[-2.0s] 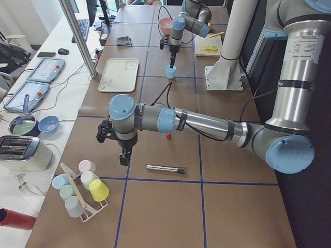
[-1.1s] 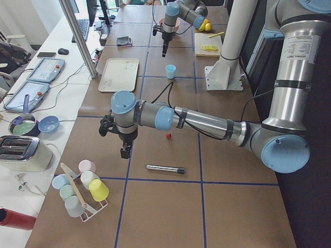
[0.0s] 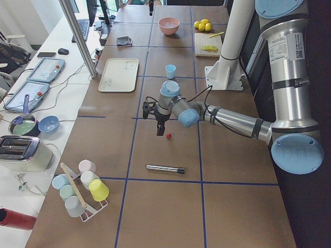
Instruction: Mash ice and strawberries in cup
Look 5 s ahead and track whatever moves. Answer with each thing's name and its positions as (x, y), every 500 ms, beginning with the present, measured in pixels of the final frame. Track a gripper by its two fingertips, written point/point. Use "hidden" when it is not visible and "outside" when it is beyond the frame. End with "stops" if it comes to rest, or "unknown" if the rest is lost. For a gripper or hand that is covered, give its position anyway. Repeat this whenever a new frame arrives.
small red strawberry: (169, 136) (169, 136) (169, 136) (169, 136) (169, 136) (169, 136) (169, 136) (169, 136) (169, 133) (169, 118) (169, 102)
robot's left gripper: (158, 135)/(158, 121) (166, 131)/(165, 118) (167, 135)/(167, 123) (168, 139)/(167, 127) (168, 140)/(167, 128) (168, 140)/(167, 129) (168, 140)/(168, 131) (168, 140)/(168, 132) (168, 138)/(168, 134) (169, 134)/(169, 130) (171, 111)/(171, 107)
robot's right gripper: (151, 16)/(150, 11) (150, 4)/outside (153, 2)/outside stops

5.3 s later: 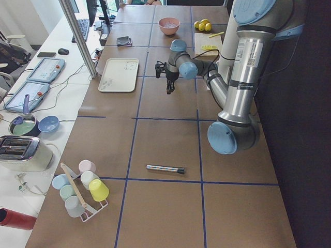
small red strawberry: (169, 92) (168, 76) (168, 65) (169, 65) (170, 66) hidden hidden hidden hidden hidden hidden
robot's left gripper: (169, 92)/(168, 88) (169, 71)/(168, 68) (169, 67)/(168, 64) (170, 66)/(169, 63) (171, 66)/(170, 63) (171, 66)/(170, 62) (171, 68)/(170, 59) (170, 71)/(169, 62) (164, 77)/(165, 68) (155, 93)/(158, 84) (151, 118)/(155, 107)
robot's right gripper: (156, 2)/outside (160, 0)/outside (165, 1)/outside stops

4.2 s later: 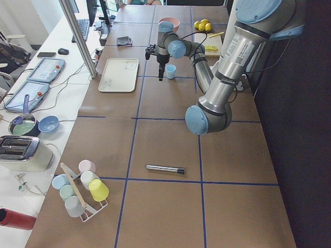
robot's left gripper: (161, 81)/(162, 72) (153, 102)/(157, 92) (151, 128)/(155, 116) (154, 153)/(158, 139) (155, 169)/(157, 154) (157, 174)/(157, 159) (158, 175)/(159, 160) (159, 176)/(159, 161) (157, 176)/(158, 161) (156, 173)/(157, 162) (157, 170)/(157, 166)

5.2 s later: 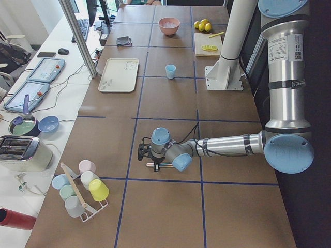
steel muddler with black tip: (165, 166) (156, 140) (148, 113) (143, 86) (148, 76) (153, 67) (158, 58) (162, 57) (166, 55) (169, 54) (169, 55)
robot's left gripper: (157, 168)/(157, 164) (149, 143)/(150, 138) (135, 109)/(137, 105) (135, 79)/(137, 76) (145, 67)/(148, 64) (150, 62)/(153, 59) (155, 51)/(158, 49) (163, 48)/(166, 46) stops

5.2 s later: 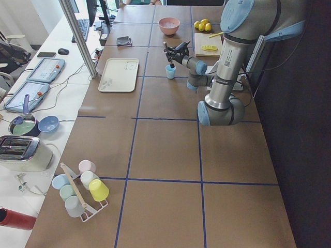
steel muddler with black tip: (169, 55) (169, 57) (168, 58) (168, 59) (166, 55) (163, 48) (158, 44) (140, 58) (141, 82) (141, 107) (143, 129)
robot's left gripper: (164, 50)/(167, 48) (164, 51)/(167, 49) (164, 54)/(167, 52) (164, 55)/(166, 53) (164, 50)/(167, 48) (163, 41)/(166, 39) (152, 38)/(155, 35) (132, 54)/(135, 51) (121, 81)/(123, 77) (126, 111)/(127, 106) (135, 134)/(136, 129)

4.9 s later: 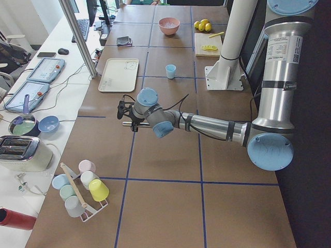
steel muddler with black tip: (141, 125) (147, 141) (153, 157) (155, 159) (157, 162) (159, 164) (160, 166) stops
robot's left gripper: (133, 128)/(133, 124) (142, 148)/(143, 144) (144, 161)/(144, 156) (145, 163)/(146, 159) (149, 164)/(149, 160) (150, 167)/(151, 163) (151, 169)/(151, 164) (149, 170)/(151, 156) (144, 170)/(149, 155) (136, 174)/(141, 157) (139, 180)/(142, 161)

